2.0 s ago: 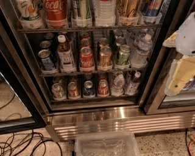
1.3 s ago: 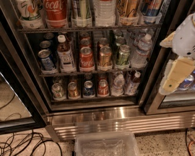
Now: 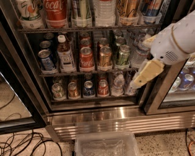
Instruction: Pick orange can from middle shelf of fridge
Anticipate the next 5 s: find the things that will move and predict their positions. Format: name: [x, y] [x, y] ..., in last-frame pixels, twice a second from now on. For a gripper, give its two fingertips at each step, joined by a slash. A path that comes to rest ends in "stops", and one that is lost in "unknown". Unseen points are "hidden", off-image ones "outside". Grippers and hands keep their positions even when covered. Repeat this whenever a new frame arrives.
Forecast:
robot gripper: [132, 86]/[143, 43] [104, 95]/[121, 57] [93, 92]/[114, 57] [91, 93]/[114, 59] [88, 96]/[115, 65] [89, 99]/[119, 73] [92, 97]/[125, 76] [92, 95]/[124, 75] [92, 91]/[125, 73] [92, 85]/[126, 68] [92, 82]/[125, 65]

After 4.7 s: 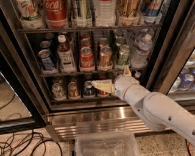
robot gripper: [92, 83]/[126, 66] [92, 81]/[125, 65] [92, 78]/[122, 63] [94, 73]/[119, 60] [95, 69]/[115, 58] [95, 66]/[115, 56] [94, 64]/[116, 54] [94, 62]/[115, 52] [94, 62]/[116, 51] [96, 59]/[115, 50] [96, 56]/[114, 48]

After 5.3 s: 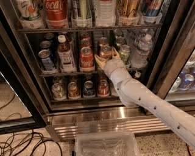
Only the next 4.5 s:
orange can: [105, 57] [104, 56] [103, 56] [104, 56] [105, 55] [106, 57] [107, 61] [106, 65] [105, 68] [102, 69]
orange can: [103, 48] [103, 48] [102, 48] [102, 49] [103, 50] [104, 53] [105, 57] stops
robot gripper: [95, 55]/[113, 47] [94, 54]/[111, 47] [95, 54]/[110, 47] [95, 53]/[110, 46] [96, 52]/[112, 45] [97, 53]/[113, 46] [98, 57]/[115, 50] [98, 61]/[114, 53] [96, 65]/[112, 57] [93, 66]/[110, 57]

